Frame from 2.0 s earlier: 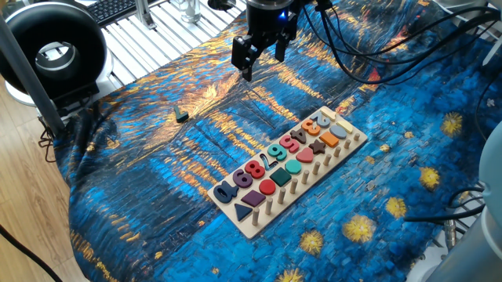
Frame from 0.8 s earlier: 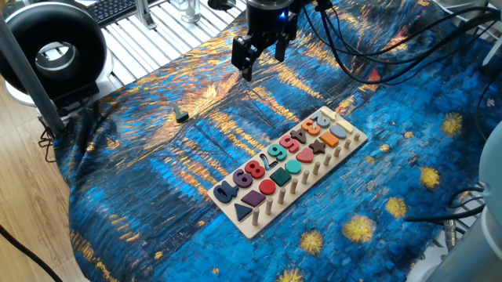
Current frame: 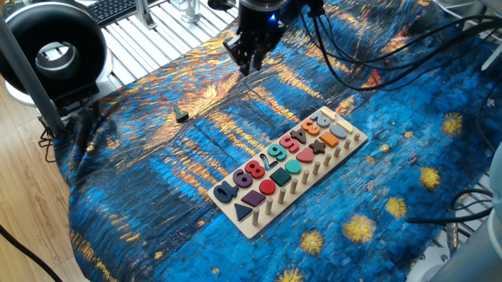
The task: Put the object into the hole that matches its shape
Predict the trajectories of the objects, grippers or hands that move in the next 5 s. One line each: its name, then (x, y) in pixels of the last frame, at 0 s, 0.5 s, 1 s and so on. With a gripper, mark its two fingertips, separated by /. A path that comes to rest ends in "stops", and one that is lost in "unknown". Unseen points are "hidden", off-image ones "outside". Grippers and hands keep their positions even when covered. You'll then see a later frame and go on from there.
gripper: (250, 72)/(250, 71) (246, 71)/(246, 71) (245, 72)/(246, 72) (246, 75)/(246, 75) (246, 78)/(246, 78) (240, 79)/(241, 78) (238, 84)/(244, 82) (218, 90)/(228, 86) (203, 101)/(212, 96) (201, 104)/(212, 97) (195, 102)/(208, 94)

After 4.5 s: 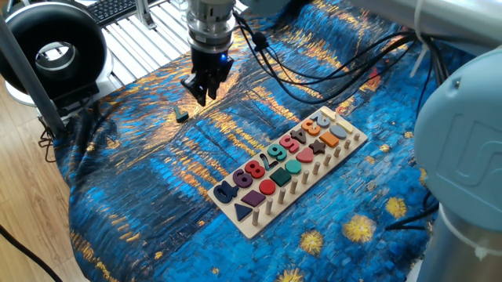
gripper: (201, 104)/(212, 97) (195, 102)/(208, 94) (181, 101)/(193, 94) (170, 107)/(182, 100) (167, 108)/(179, 101) (166, 107)/(178, 100) (166, 107)/(178, 100) (170, 110)/(181, 103) (169, 110)/(181, 103) (170, 111)/(180, 106) (177, 111)/(179, 110)

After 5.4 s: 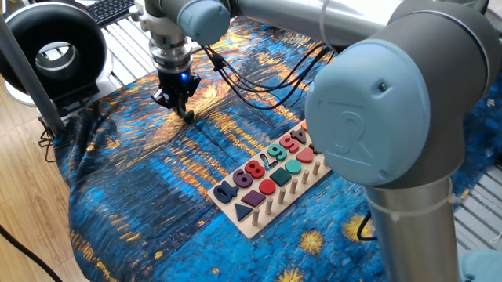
dark green number 7: (186, 116) (195, 111) (201, 107) (199, 105) (212, 104) (222, 103) (227, 103) (247, 109) (256, 111) (259, 117) (262, 122)
gripper: (179, 110)/(179, 110) (187, 106)/(188, 106) (196, 104)/(196, 103) (190, 100)/(190, 100) (202, 99)/(203, 99) (214, 99)/(214, 98) (219, 99)/(219, 98) (237, 103)/(238, 103) (247, 106)/(247, 106) (247, 108)/(247, 108) (253, 117)/(253, 116)

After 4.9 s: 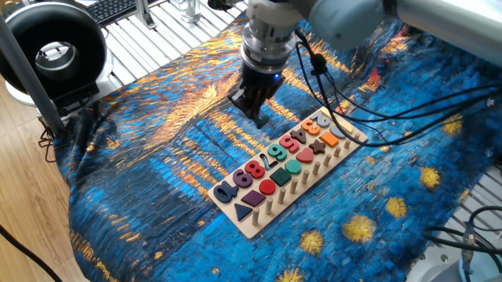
dark green number 7: (260, 121) (268, 128) (271, 133) (273, 137) (274, 139) (275, 142) (272, 138) (274, 141) (274, 146) (273, 151) (271, 152)
gripper: (251, 115)/(251, 115) (260, 123)/(260, 123) (262, 127)/(262, 127) (263, 131)/(264, 130) (268, 135)/(268, 134) (267, 136)/(267, 136) (263, 133)/(263, 133) (264, 134)/(264, 134) (266, 139)/(266, 139) (265, 144)/(266, 144) (264, 147)/(264, 146)

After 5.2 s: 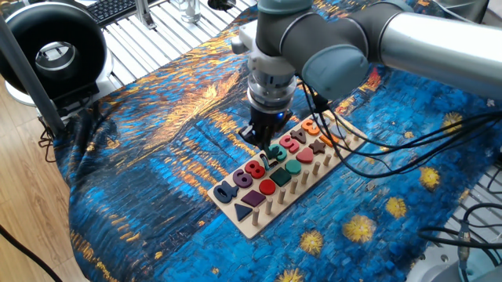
dark green number 7: (270, 152) (269, 156) (269, 160) stops
gripper: (262, 146)/(263, 146) (260, 147)/(260, 147) (261, 151)/(261, 151) (262, 155)/(263, 155) (265, 157)/(265, 157) (266, 158)/(267, 158) (266, 158)/(267, 158) (264, 159)/(268, 156) (259, 161)/(269, 156) stops

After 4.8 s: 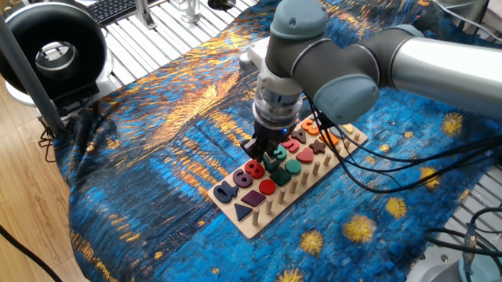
gripper: (258, 160)/(269, 154) (261, 157)/(271, 152) (261, 155)/(269, 151) (260, 155)/(267, 151) (267, 157)/(268, 156) (272, 163)/(273, 163) (277, 168)/(278, 168) stops

